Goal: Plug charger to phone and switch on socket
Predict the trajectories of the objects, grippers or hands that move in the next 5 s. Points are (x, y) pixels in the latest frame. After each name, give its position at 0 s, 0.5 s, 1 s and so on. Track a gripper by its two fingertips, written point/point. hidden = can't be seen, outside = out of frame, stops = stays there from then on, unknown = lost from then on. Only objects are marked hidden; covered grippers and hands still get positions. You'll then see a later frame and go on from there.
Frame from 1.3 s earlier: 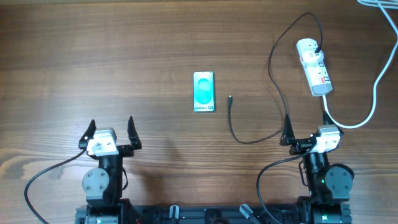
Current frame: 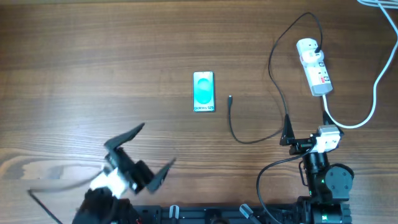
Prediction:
robot's left gripper: (144, 122)/(173, 153) (131, 66)/(160, 76) (187, 88)/(219, 86) (183, 82)/(211, 78) (189, 89)/(217, 89) (190, 93)/(217, 93) (192, 93)/(215, 93) (194, 93)/(213, 93) (192, 92)/(213, 92) (192, 85)/(220, 84) (189, 94)/(215, 95)

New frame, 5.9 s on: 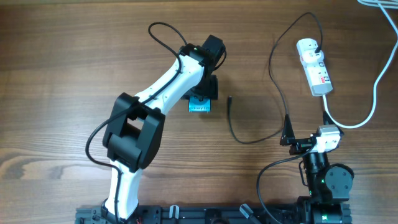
blue Galaxy S25 phone: (200, 91) (202, 103) (203, 105) (203, 107) (204, 108) (206, 108) (207, 108) (207, 91) (205, 65) (199, 58) hidden
robot's left gripper: (191, 97)/(210, 97) (194, 105)/(213, 105) (193, 107)/(217, 107) (192, 108)/(215, 108) (196, 108)/(216, 108) (199, 109)/(216, 109) (196, 111)/(214, 111) (210, 104)/(226, 95) (204, 73)/(207, 54) (198, 66)/(199, 45) (198, 66)/(199, 44)
robot's right gripper: (288, 115)/(323, 112) (288, 115)/(323, 112) (288, 115)/(323, 112) (288, 115)/(323, 112) (288, 115)/(323, 112) (288, 115)/(323, 112) (288, 115)/(323, 112) (288, 115)/(323, 112) (277, 119)/(298, 112) (281, 93)/(290, 96) (181, 61)/(220, 63)

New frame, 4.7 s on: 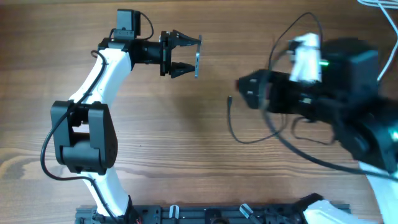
blue Galaxy S25 phone: (198, 56) hidden hidden hidden hidden hidden hidden hidden hidden hidden (157, 68)
robot's left gripper: (198, 66)/(199, 44) (198, 66)/(199, 44) (198, 66)/(199, 44) (198, 66)/(199, 44) (198, 66)/(199, 44) (198, 67)/(199, 43) (190, 61)/(190, 42) (196, 64)/(197, 47) (196, 58)/(197, 53) (196, 52)/(196, 51) (157, 70)/(157, 70)
robot's right gripper: (238, 82)/(271, 86) (174, 67)/(202, 65) (191, 57)/(206, 57) (195, 55)/(205, 55) (197, 53)/(203, 54) (201, 52)/(202, 52) (209, 55)/(209, 56) (204, 58)/(204, 59) (199, 55)/(200, 60) (212, 29)/(235, 52) (234, 81)/(265, 89)

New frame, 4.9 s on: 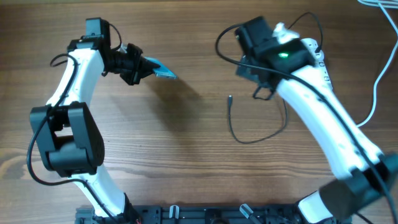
blue Galaxy S25 phone: (158, 67) (151, 73) (151, 73) (151, 73) (151, 73) (171, 51) (193, 50) (208, 52) stops
black charger cable: (274, 80) (274, 80) (274, 80) (275, 80) (275, 80) (269, 77) (264, 76) (261, 76) stops
robot's left gripper: (159, 69)/(160, 68) (153, 75)/(153, 75) (153, 75)/(153, 75) (153, 75)/(153, 75) (153, 75)/(153, 75) (169, 49)/(169, 49) (210, 58)/(210, 57) (209, 56)/(209, 55) stops
robot's right gripper: (248, 68)/(281, 80) (222, 109)/(238, 109) (227, 109)/(237, 109) (228, 106)/(233, 107) (230, 105)/(233, 105) (223, 98)/(223, 98) (208, 104)/(209, 104) (206, 93)/(207, 93) stops

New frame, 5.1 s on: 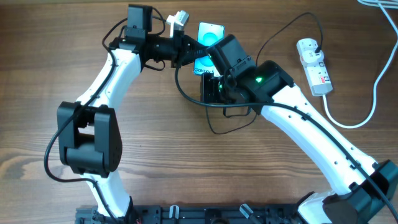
blue Galaxy S25 phone: (208, 49) (206, 49) (205, 48) (204, 48) (203, 47) (209, 52) (212, 64) (210, 77) (207, 81) (204, 85) (203, 88)
black charger cable: (261, 75) (260, 74) (260, 74) (259, 74) (259, 73) (259, 76) (260, 80) (260, 84) (261, 85) stops
robot's left gripper: (210, 53)/(210, 53) (209, 53)/(209, 53) (207, 52)/(207, 52) (206, 53)/(206, 53) (206, 51)/(206, 51) (211, 57)/(211, 56) (214, 61)/(214, 60) (207, 79)/(207, 79) (203, 86)/(203, 86) (206, 91)/(208, 90) (192, 93)/(204, 91)
robot's right gripper: (206, 90)/(206, 90) (204, 88)/(205, 88) (203, 86)/(204, 86) (201, 85)/(203, 85) (201, 83)/(202, 83) (209, 60)/(215, 61) (245, 60)/(272, 67) (270, 75)/(304, 88) (266, 79)/(299, 92) stops

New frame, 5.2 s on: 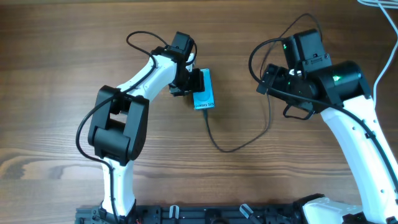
robot's left gripper: (188, 93)/(204, 90) (161, 80)/(193, 76) (160, 87)/(192, 82) stops
robot's right gripper: (265, 84)/(299, 97) (257, 90)/(289, 101) (310, 47)/(336, 70) (359, 49)/(378, 74) (330, 66)/(348, 87) (324, 65)/(342, 85) (323, 65)/(342, 85) (322, 64)/(341, 84) (316, 68)/(336, 87) (333, 69)/(359, 93) (319, 120)/(347, 143)

